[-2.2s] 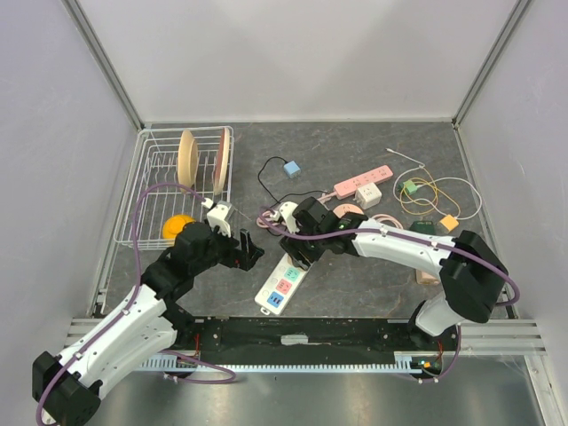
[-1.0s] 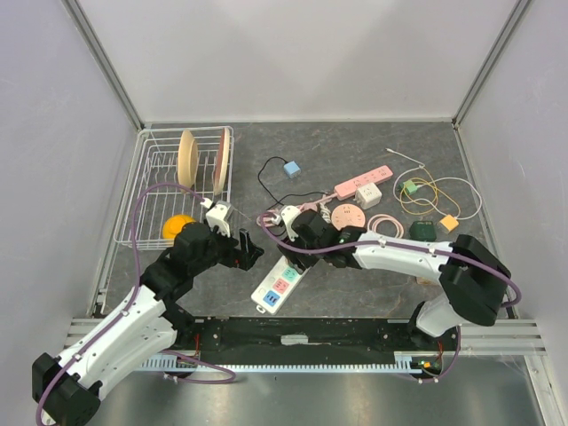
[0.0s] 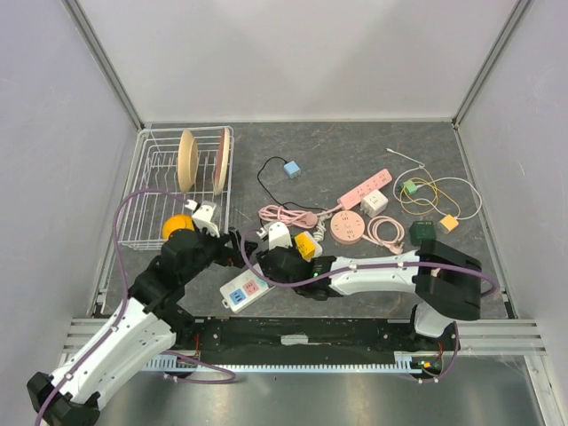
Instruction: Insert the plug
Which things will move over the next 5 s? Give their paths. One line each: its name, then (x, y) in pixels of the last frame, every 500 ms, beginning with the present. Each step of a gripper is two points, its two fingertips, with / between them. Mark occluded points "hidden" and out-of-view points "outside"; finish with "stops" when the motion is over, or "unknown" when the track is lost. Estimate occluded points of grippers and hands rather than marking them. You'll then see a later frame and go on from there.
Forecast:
white power strip: (272, 272) (270, 270) (272, 272) (280, 279) (280, 279) (287, 272) (299, 261) (304, 256) stops
tan cube plug: hidden hidden hidden (286, 272) (286, 271) (293, 263) (305, 250) (311, 244) stops
yellow cube plug: (304, 246) (304, 249) (304, 250) (306, 254) (307, 252) (312, 243) (321, 228) (326, 222) stops
robot's left gripper: (232, 236)/(256, 243) (215, 243)/(237, 242) (222, 251)/(245, 250) (231, 266)/(255, 264) (249, 286)/(273, 294) (266, 286)/(290, 292) (299, 264)/(322, 268) (280, 252)/(306, 257) (239, 229)/(267, 238) (231, 229)/(260, 239) (231, 229)/(260, 239)
robot's right gripper: (269, 273)/(286, 263) (266, 273)/(284, 265) (265, 276)/(288, 264) (280, 234)/(309, 223) (339, 208)/(368, 209) (363, 203)/(389, 209) (378, 203)/(405, 212) (414, 213)/(440, 229) (409, 227)/(436, 238) (410, 228)/(431, 236) (411, 227)/(432, 234)

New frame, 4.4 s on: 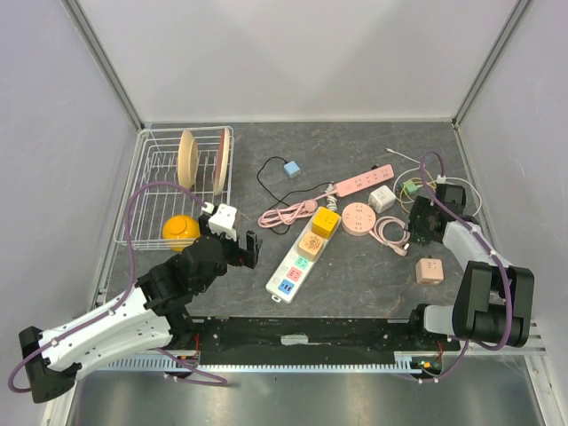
dark green cube plug: (422, 233) (422, 232) (418, 225) (389, 202) (339, 212) (319, 226) (313, 223) (302, 239) (293, 253) (293, 250) (294, 247)
robot's left gripper: (231, 229)/(260, 239) (231, 229)/(260, 239) (235, 231)/(264, 242) (254, 236)/(280, 243) (275, 227)/(299, 230) (295, 219)/(319, 220) (305, 221)/(320, 221) (292, 215)/(306, 222) (290, 245)/(294, 263) (293, 242)/(295, 262) (294, 240)/(295, 260)
robot's right gripper: (408, 228)/(431, 236) (409, 227)/(433, 235) (413, 223)/(431, 229) (378, 199)/(396, 198) (331, 220)/(343, 209) (305, 237)/(316, 221) (305, 231)/(317, 215) (302, 238)/(316, 211) (308, 247)/(313, 214) (304, 259)/(302, 227) (298, 262)/(295, 232)

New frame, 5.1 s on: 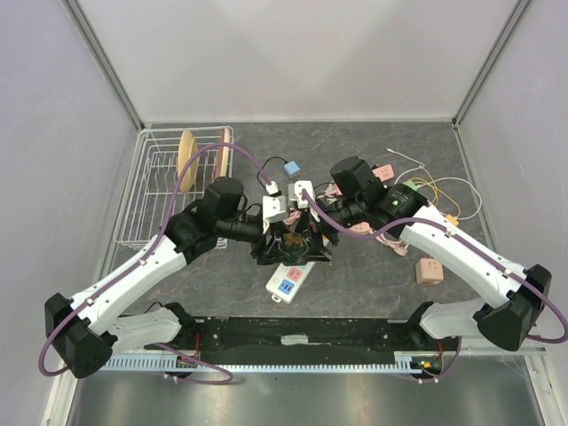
white power strip: (304, 256) (304, 256) (304, 256) (304, 256) (304, 256) (311, 254) (324, 253) (340, 250) stops
tan cube plug: hidden (311, 244) hidden (311, 244) (311, 244) (318, 242) (330, 240) (343, 237) stops
yellow cube plug: hidden hidden hidden (326, 222) (326, 222) (328, 219) (332, 215) (337, 211) stops
dark green cube plug: (294, 246) (292, 246) (291, 249) (301, 253) (318, 226) (336, 215) (351, 210) (360, 224) (356, 248) (350, 262) (349, 263)
robot's left gripper: (294, 239)/(296, 259) (292, 237)/(294, 257) (289, 237)/(292, 261) (270, 228)/(283, 253) (261, 250)/(280, 265) (270, 279)/(292, 290) (308, 280)/(331, 285) (327, 267)/(350, 270) (279, 227)/(303, 227) (256, 233)/(280, 233) (258, 235)/(281, 236)
robot's right gripper: (297, 260)/(295, 232) (296, 250)/(295, 233) (295, 255)/(295, 236) (303, 259)/(309, 242) (317, 231)/(331, 221) (337, 210)/(355, 205) (348, 214)/(366, 211) (360, 226)/(379, 224) (354, 247)/(372, 246) (348, 264)/(366, 261) (346, 263)/(365, 260)

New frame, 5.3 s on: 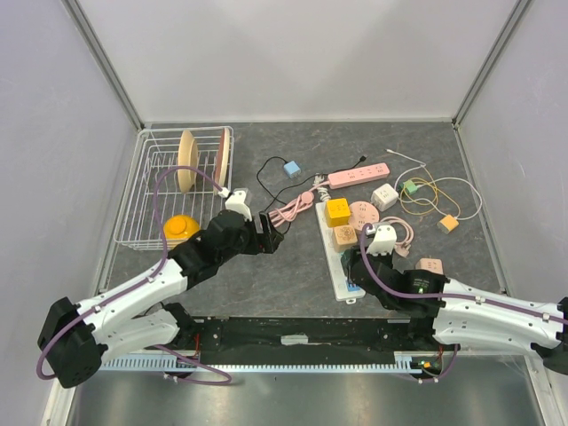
white power strip: (340, 250) (340, 250) (338, 249) (336, 248) (332, 248) (330, 249) (329, 249) (313, 246) (291, 239) (285, 236) (285, 236)
tan cube plug: (343, 237) (343, 237) (342, 236) (340, 234) (336, 234) (333, 235) (333, 236) hidden (290, 225) stops
yellow cube plug: (337, 211) (337, 211) (336, 210) (334, 208) (332, 208) (330, 210) (329, 211) (323, 208) (312, 204) (306, 203) (306, 203)
dark green cube plug: (352, 263) (352, 263) hidden hidden (337, 261) (335, 263) (335, 264) (311, 261) (281, 251) (272, 246) (272, 246)
robot's left gripper: (258, 235)/(282, 236) (259, 235)/(283, 236) (259, 235)/(283, 236) (259, 236)/(282, 237) (257, 237)/(280, 238) (253, 236)/(277, 238) (241, 227)/(266, 235) (231, 231)/(256, 245) (227, 230)/(253, 244) (206, 226)/(235, 234) (196, 224)/(226, 231)
robot's right gripper: (349, 263)/(367, 261) (348, 265)/(367, 263) (343, 264)/(362, 262) (338, 268)/(356, 265) (333, 267)/(352, 265) (320, 273)/(350, 269) (327, 246)/(357, 251) (306, 261)/(334, 263) (259, 234)/(285, 232) (328, 166)/(355, 169) (337, 161)/(358, 176)

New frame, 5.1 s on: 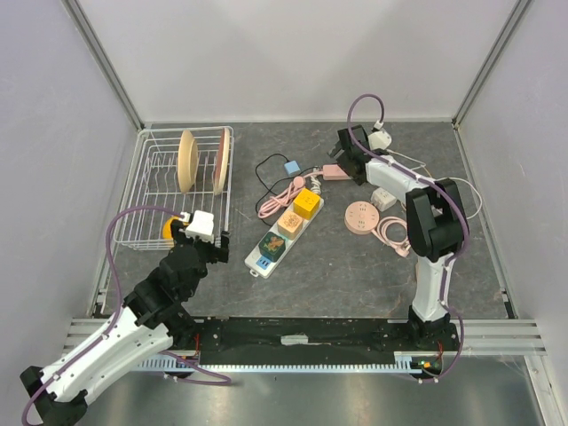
white power strip: (285, 236) (285, 236) (285, 236) (285, 236) (285, 236) (285, 236) (286, 237) (282, 230) (278, 223) (275, 223) (273, 223)
tan cube plug: (290, 225) (290, 225) (290, 225) (290, 225) (290, 225) (290, 225) (291, 225) (288, 218) (284, 211) (281, 210) (279, 209)
yellow cube plug: (306, 203) (306, 203) (306, 203) (306, 203) (306, 203) (306, 203) (306, 203) (304, 198) (300, 192) (295, 190) (293, 189)
dark green cube plug: (272, 246) (272, 246) (272, 246) (272, 246) (272, 246) (272, 246) hidden hidden hidden (264, 235) (264, 235)
long pink power strip: (353, 171) (352, 170) (351, 165) (348, 137) (358, 83) (391, 74) (359, 176) (342, 207) (333, 212) (324, 216) (310, 221)
robot's left gripper: (197, 225)/(227, 231) (197, 224)/(227, 231) (197, 224)/(227, 231) (200, 224)/(230, 232) (227, 229)/(253, 243) (258, 236)/(280, 254) (266, 236)/(290, 251) (257, 234)/(282, 246) (254, 220)/(280, 229) (257, 208)/(284, 217) (255, 202)/(282, 211)
robot's right gripper: (337, 155)/(356, 173) (335, 156)/(349, 177) (336, 164)/(343, 174) (333, 137)/(339, 147) (336, 87)/(344, 96) (373, 86)/(383, 93) (350, 199)/(362, 202) (343, 214)/(356, 217) (327, 212)/(340, 216) (309, 223)/(327, 225) (298, 235)/(325, 232)

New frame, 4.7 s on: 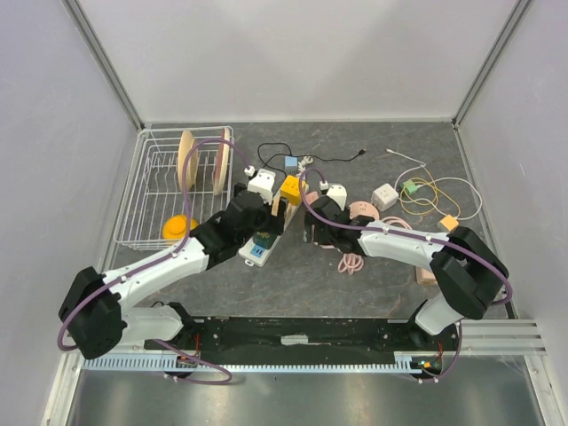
long pink power strip: (319, 217) (305, 225) (298, 232) (295, 237) stops
white cube plug: (384, 196) (384, 196) (384, 196) (384, 196) (384, 196) (384, 196) (384, 196) (384, 196) (378, 194) (353, 190) (333, 196)
robot's left gripper: (257, 204)/(284, 213) (253, 205)/(280, 215) (270, 230)/(294, 244) (300, 228)/(321, 246) (304, 232)/(324, 250) (316, 255)/(334, 276) (294, 217)/(319, 235) (278, 221)/(303, 237) (278, 221)/(304, 235) (278, 217)/(304, 224) (286, 202)/(306, 201)
robot's right gripper: (308, 233)/(331, 234) (289, 220)/(317, 216) (330, 212)/(357, 212) (371, 204)/(396, 212) (374, 202)/(399, 212) (377, 199)/(403, 209) (376, 186)/(402, 197) (373, 194)/(393, 204) (372, 192)/(389, 201) (347, 188)/(363, 193) (328, 207)/(337, 202)

